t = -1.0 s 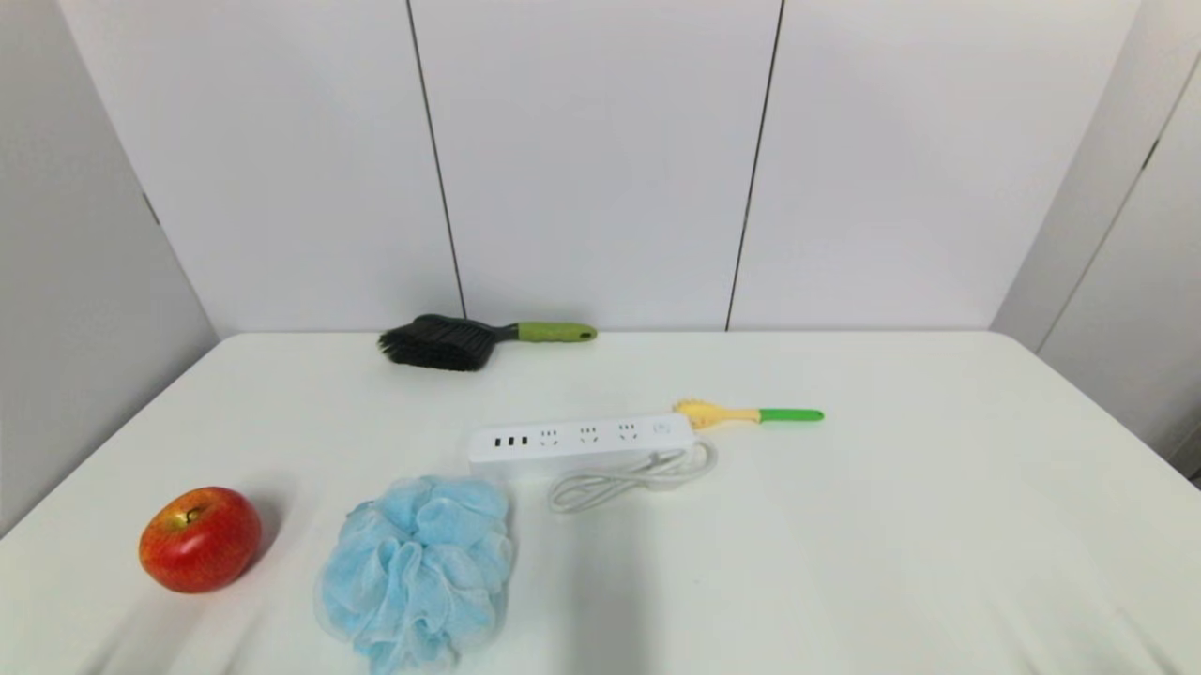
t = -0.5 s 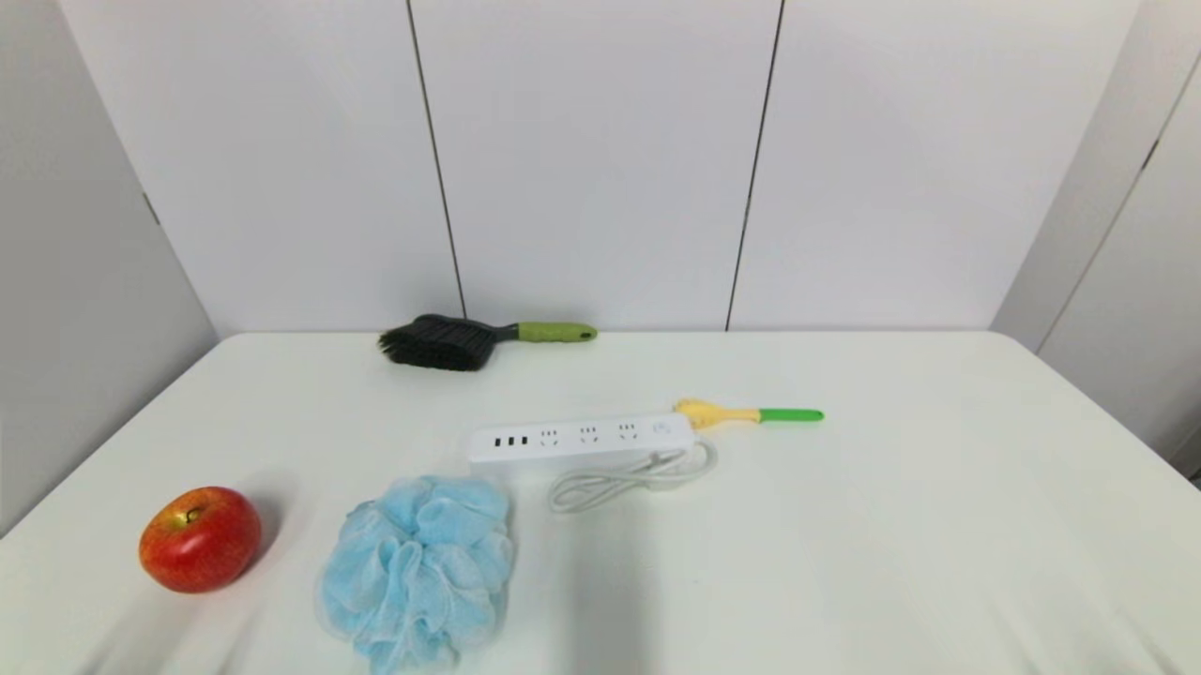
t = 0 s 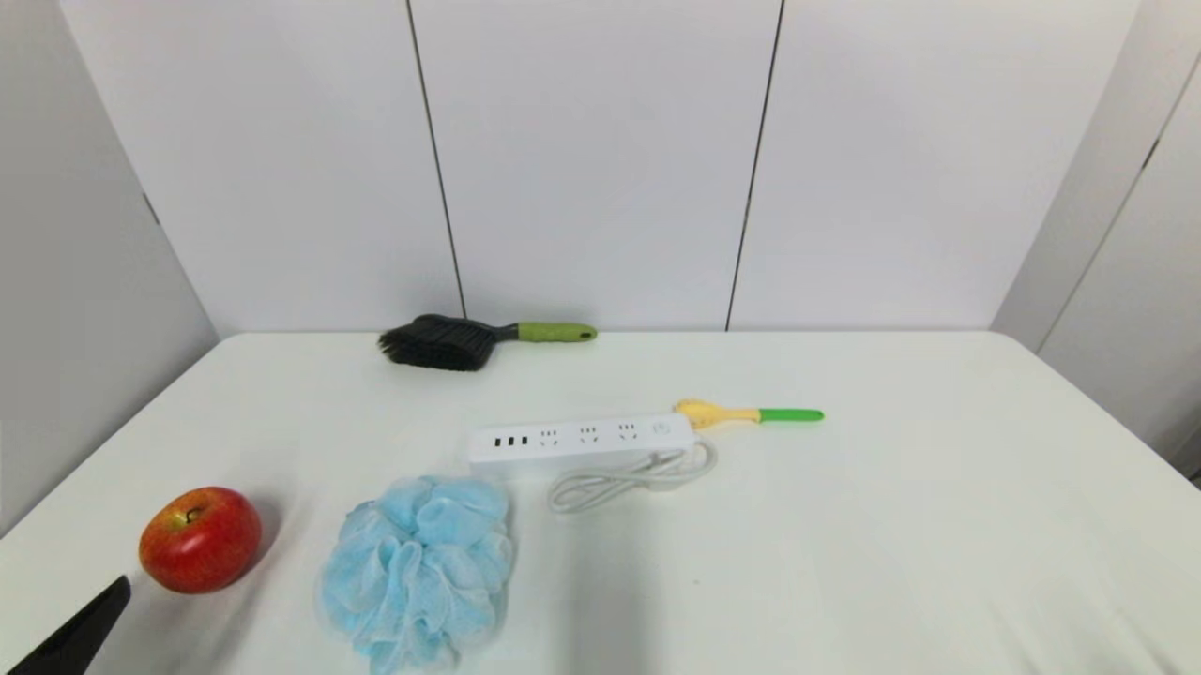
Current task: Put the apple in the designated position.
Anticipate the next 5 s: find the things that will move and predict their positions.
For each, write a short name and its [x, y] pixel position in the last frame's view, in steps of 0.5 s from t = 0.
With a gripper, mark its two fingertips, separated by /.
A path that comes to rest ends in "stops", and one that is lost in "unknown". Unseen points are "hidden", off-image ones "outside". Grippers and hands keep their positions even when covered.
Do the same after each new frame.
red apple: [199, 538] [199, 538] [199, 538] [204, 538] [219, 517] [299, 356] [497, 258] [665, 269] [706, 329] [709, 350] [710, 353]
robot's left gripper: outside/[102, 598] [50, 503]/[194, 506] [104, 528]/[234, 530] [123, 553]/[246, 556] [145, 560]/[234, 563] [222, 366]/[299, 384] [470, 238]/[522, 262] [639, 258]/[686, 285] [677, 321]/[720, 351] [678, 340]/[720, 371] [672, 333]/[723, 371]

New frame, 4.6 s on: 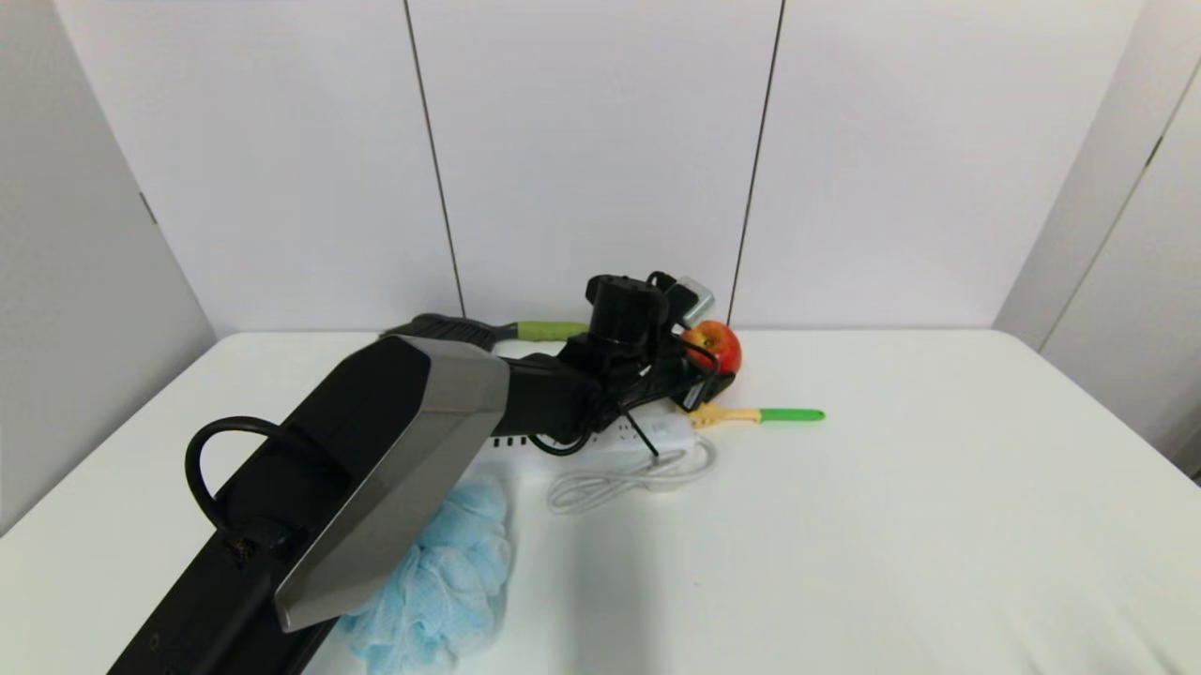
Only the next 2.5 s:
robot's left gripper: [677, 340]/[722, 374] [671, 330]/[724, 369] [615, 342]/[674, 388] [325, 398]/[408, 455] [21, 623]/[158, 671] outside

